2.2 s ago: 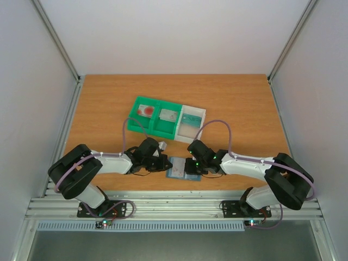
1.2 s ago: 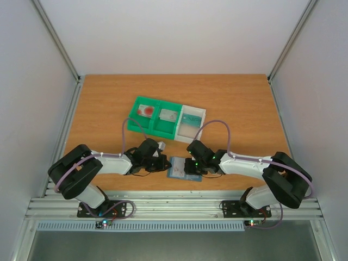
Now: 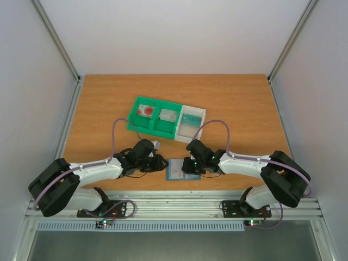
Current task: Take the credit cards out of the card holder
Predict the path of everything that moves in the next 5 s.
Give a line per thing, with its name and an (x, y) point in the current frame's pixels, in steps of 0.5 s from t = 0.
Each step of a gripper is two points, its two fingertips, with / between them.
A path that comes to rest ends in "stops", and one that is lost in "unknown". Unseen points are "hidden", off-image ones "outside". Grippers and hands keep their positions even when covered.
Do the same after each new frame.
white card with red pattern: (177, 169) (178, 169) (178, 168) (180, 168) (182, 168) (181, 167) (186, 166) (189, 165) (183, 166) (180, 173) (177, 169)
robot's left gripper: (164, 165)/(168, 165) (171, 168)/(172, 167) (172, 166)/(172, 166) (172, 166)/(172, 166) (171, 166)/(171, 166) (171, 166)/(171, 166) (170, 166)/(171, 166) (163, 167)/(168, 167) (166, 160)/(171, 163) (167, 167)/(169, 170) (171, 168)/(171, 168)
robot's right gripper: (182, 171)/(183, 170) (181, 171)/(183, 171) (183, 171)/(183, 171) (185, 169)/(185, 169) (187, 170)/(188, 170) (185, 168)/(185, 168) (190, 167)/(190, 167) (193, 162)/(193, 162) (187, 167)/(187, 167) (186, 172)/(186, 172) (186, 172)/(186, 172)

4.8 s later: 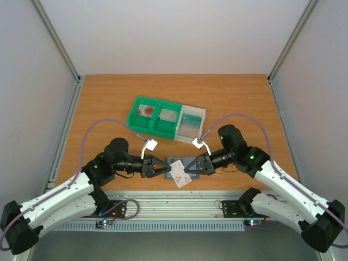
white card with red pattern: (180, 173) (173, 161) (166, 149) (156, 127) (162, 114) (166, 111) (169, 111) (170, 112) (170, 113) stops
robot's left gripper: (169, 167)/(170, 169) (171, 167)/(171, 167) (162, 150)/(162, 150) (151, 127)/(151, 127) (160, 113)/(160, 113) (164, 109)/(164, 109) (166, 109)/(166, 109) (167, 109)/(167, 109) (166, 109)/(168, 109) (166, 110)/(169, 109) (167, 109)/(172, 109)
robot's right gripper: (186, 172)/(186, 172) (186, 172)/(186, 169) (190, 172)/(196, 156) (190, 170)/(196, 155) (192, 170)/(198, 154) (192, 170)/(198, 154) (192, 169)/(199, 154) (191, 169)/(198, 154) (190, 169)/(197, 155) (190, 169)/(198, 154) (193, 168)/(202, 154)

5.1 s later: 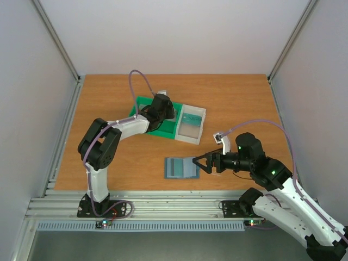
robot's left gripper: (167, 108)/(172, 108) (165, 105)/(175, 105) (162, 104)/(174, 104) (154, 135)/(165, 135) (155, 153)/(164, 153) (164, 161)/(171, 160) (165, 163)/(172, 161) (166, 162)/(173, 159) (168, 161)/(175, 158) (170, 162)/(176, 159) (171, 162)/(177, 160)
robot's right gripper: (194, 167)/(203, 153) (196, 164)/(207, 150) (197, 163)/(210, 151) (192, 163)/(199, 159) (186, 166)/(191, 164) (180, 170)/(183, 169) stops

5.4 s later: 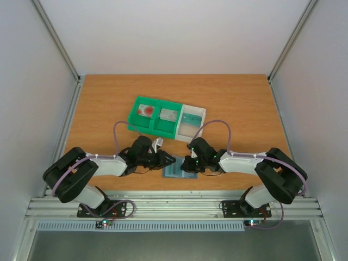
teal card: (176, 166) (176, 166) (176, 166) (177, 166) (183, 167) (186, 167) stops
robot's left gripper: (173, 162)/(176, 161) (174, 163)/(176, 161) (176, 163)/(179, 161) (180, 164)/(183, 162) (184, 164)/(187, 163) (183, 165)/(187, 163) (178, 165)/(183, 164) (177, 166)/(183, 165) (179, 165)/(184, 164) (182, 165)/(185, 164) (182, 165)/(183, 165)
robot's right gripper: (181, 169)/(182, 169) (183, 167)/(186, 166) (190, 168)/(193, 167) (193, 168)/(196, 167) (196, 166)/(199, 165) (196, 167)/(199, 165) (192, 168)/(194, 167) (191, 170)/(193, 170) (194, 173)/(195, 172) stops

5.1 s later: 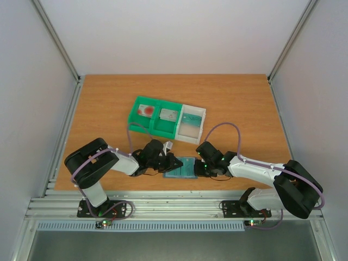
teal card: (186, 167) (185, 167) (184, 167) (184, 168) (183, 166) (176, 165) (174, 160) (177, 152) (181, 152) (184, 161) (184, 171)
robot's left gripper: (183, 165)/(183, 165) (181, 166)/(181, 166) (180, 165)/(180, 165) (179, 166)/(179, 165) (181, 165)/(181, 165) (174, 163)/(174, 163) (170, 158)/(170, 158) (174, 151)/(174, 151) (177, 151)/(178, 151) (177, 159)/(178, 161) (176, 169)/(176, 169)
robot's right gripper: (194, 173)/(195, 173) (194, 173)/(195, 172) (192, 170)/(194, 169) (189, 169)/(190, 168) (189, 168)/(190, 168) (190, 168)/(191, 168) (186, 165)/(190, 164) (181, 162)/(190, 159) (183, 159)/(183, 159) (189, 170)/(189, 170) (189, 181)/(189, 181)

